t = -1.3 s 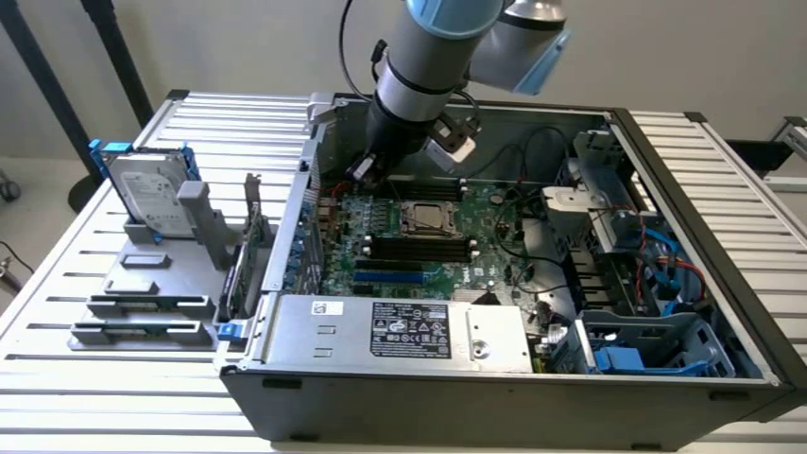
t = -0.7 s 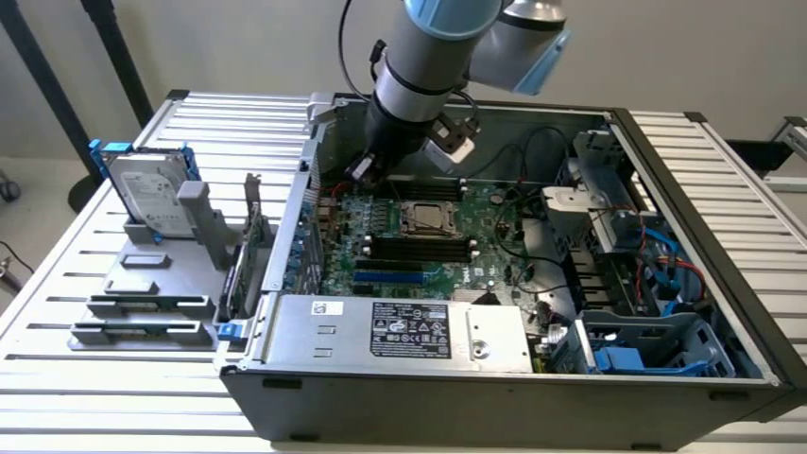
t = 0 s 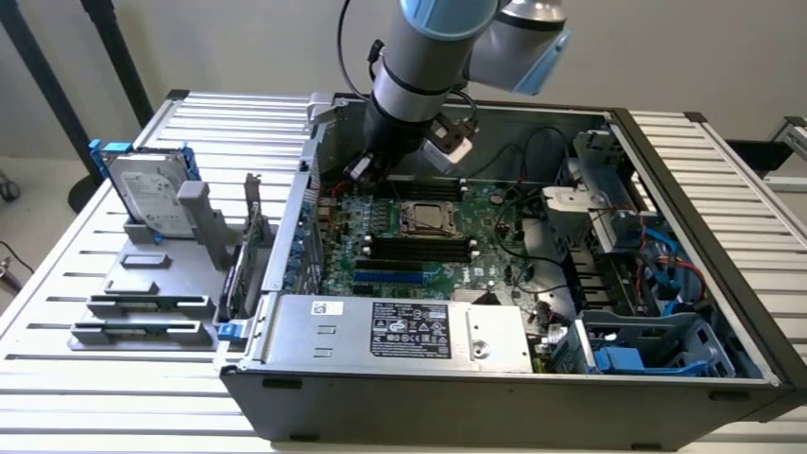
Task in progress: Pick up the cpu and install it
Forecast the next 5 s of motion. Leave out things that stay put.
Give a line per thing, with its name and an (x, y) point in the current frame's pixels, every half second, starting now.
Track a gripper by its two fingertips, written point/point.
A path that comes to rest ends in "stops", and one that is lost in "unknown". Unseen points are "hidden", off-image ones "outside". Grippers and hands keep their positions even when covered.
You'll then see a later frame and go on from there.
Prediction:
gripper: (371, 189)/(371, 188) (371, 187)/(371, 187) (370, 184)/(371, 184) (371, 181)/(371, 181) (372, 179)/(373, 179) (372, 177)/(372, 177) stops

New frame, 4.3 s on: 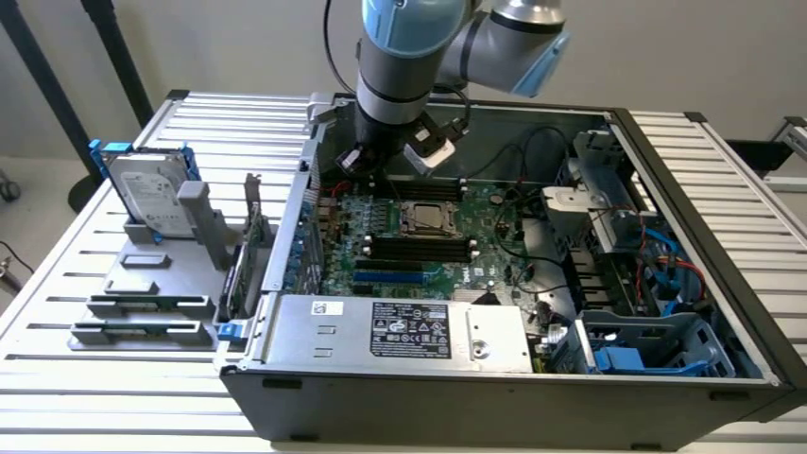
metal CPU socket lever: (392, 188) (392, 188) (392, 188) (392, 188) (392, 188) (393, 188) (395, 187) (397, 187) (399, 186) (402, 185) (411, 187)
gripper: (375, 172)/(376, 172) (376, 172)/(376, 172) (371, 172)/(372, 171) (372, 171)/(373, 171) (373, 170)/(374, 169) (375, 168)/(375, 168) (379, 166)/(380, 166) (385, 165)/(385, 165) (391, 166)/(391, 165) (394, 166)/(394, 166) (398, 166)/(399, 166)

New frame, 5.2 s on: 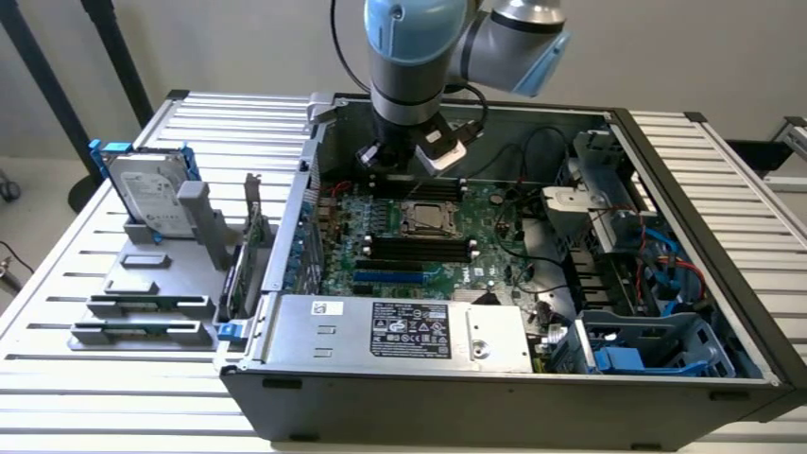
gripper: (400, 166)/(401, 166) (404, 168)/(404, 167) (408, 169)/(408, 169) (409, 173)/(410, 173) (409, 175)/(410, 175) (409, 177)/(409, 177) (409, 181)/(409, 181) (409, 183)/(409, 183) stops

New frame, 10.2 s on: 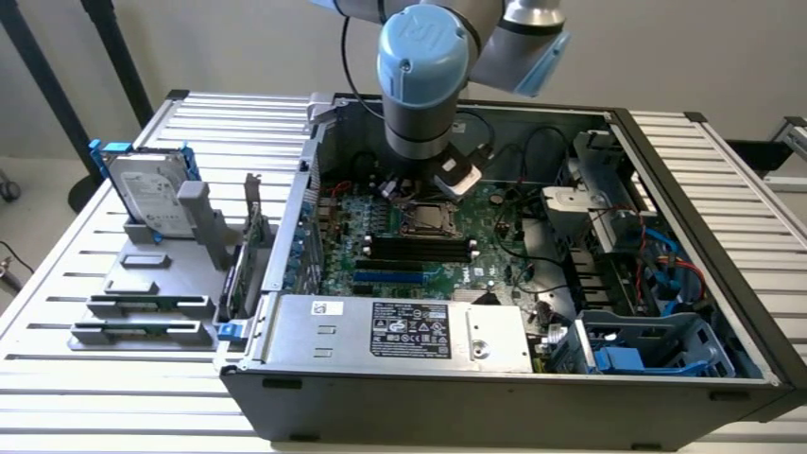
gripper: (415, 194)/(416, 194) (416, 195)/(417, 195) (418, 196)/(418, 195) (419, 196)/(419, 196) (420, 197)/(421, 197) (422, 197)/(422, 197) (424, 197)/(424, 197) (427, 198)/(427, 197) (430, 198)/(430, 197) (433, 198)/(434, 197) (437, 198)/(437, 197)

